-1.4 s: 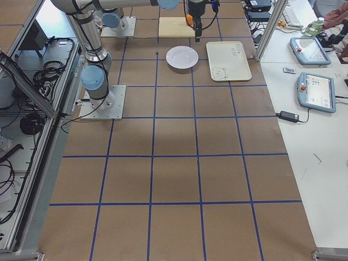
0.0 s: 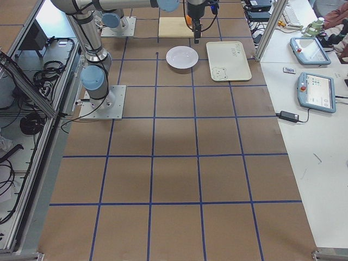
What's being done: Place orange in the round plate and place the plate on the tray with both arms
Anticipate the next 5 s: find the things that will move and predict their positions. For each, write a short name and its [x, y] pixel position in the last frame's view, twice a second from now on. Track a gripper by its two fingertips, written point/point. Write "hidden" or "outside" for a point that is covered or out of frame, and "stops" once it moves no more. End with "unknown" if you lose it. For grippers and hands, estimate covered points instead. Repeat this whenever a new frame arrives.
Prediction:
orange: [190, 20] [190, 20] [190, 20] [190, 20] [190, 20] [190, 20] [190, 20] [189, 28] [189, 41] [181, 50] [181, 55]
robot's left gripper: outside outside outside outside/[196, 6] [191, 9]/[192, 16] [190, 15]/[190, 22] [191, 17]/[191, 23] [194, 20]/[196, 25] [189, 38]/[192, 43] [179, 49]/[182, 55] [181, 50]/[184, 57]

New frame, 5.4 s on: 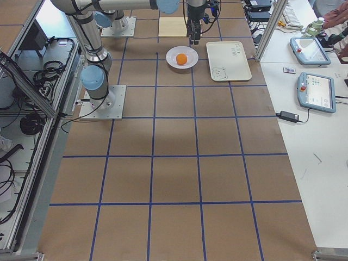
white round plate: [182, 57] [182, 57] [182, 57] [182, 57] [182, 57] [182, 57] [182, 57] [183, 56] [184, 55] [189, 52] [193, 50]
robot's left gripper: [187, 38]/[191, 45] [192, 8]/[195, 15] outside/[191, 0] outside/[187, 1] outside outside stops
robot's right gripper: [195, 33]/[196, 44] [192, 45]/[192, 57] [189, 59]/[189, 71] [186, 64]/[186, 76] [185, 63]/[184, 75] [184, 64]/[182, 76] [183, 60]/[180, 72] [183, 60]/[181, 69] [184, 63]/[183, 66] [185, 60]/[185, 60] [191, 57]/[190, 58]

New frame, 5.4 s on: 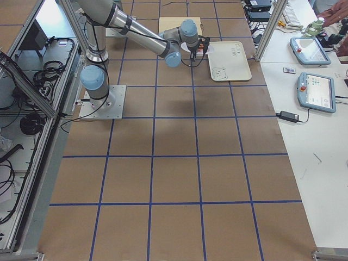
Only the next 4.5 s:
orange: [198, 48] hidden hidden hidden hidden [234, 57] stops
white round plate: [196, 47] [209, 51] [221, 54] [226, 56] [227, 57] stops
robot's right gripper: [201, 53]/[201, 54] [223, 53]/[223, 53] [227, 57]/[227, 58] [227, 63]/[226, 63] [229, 60]/[227, 64] [230, 58]/[227, 71] [227, 56]/[224, 67] [215, 43]/[214, 53] [197, 33]/[198, 44] [194, 31]/[197, 41]

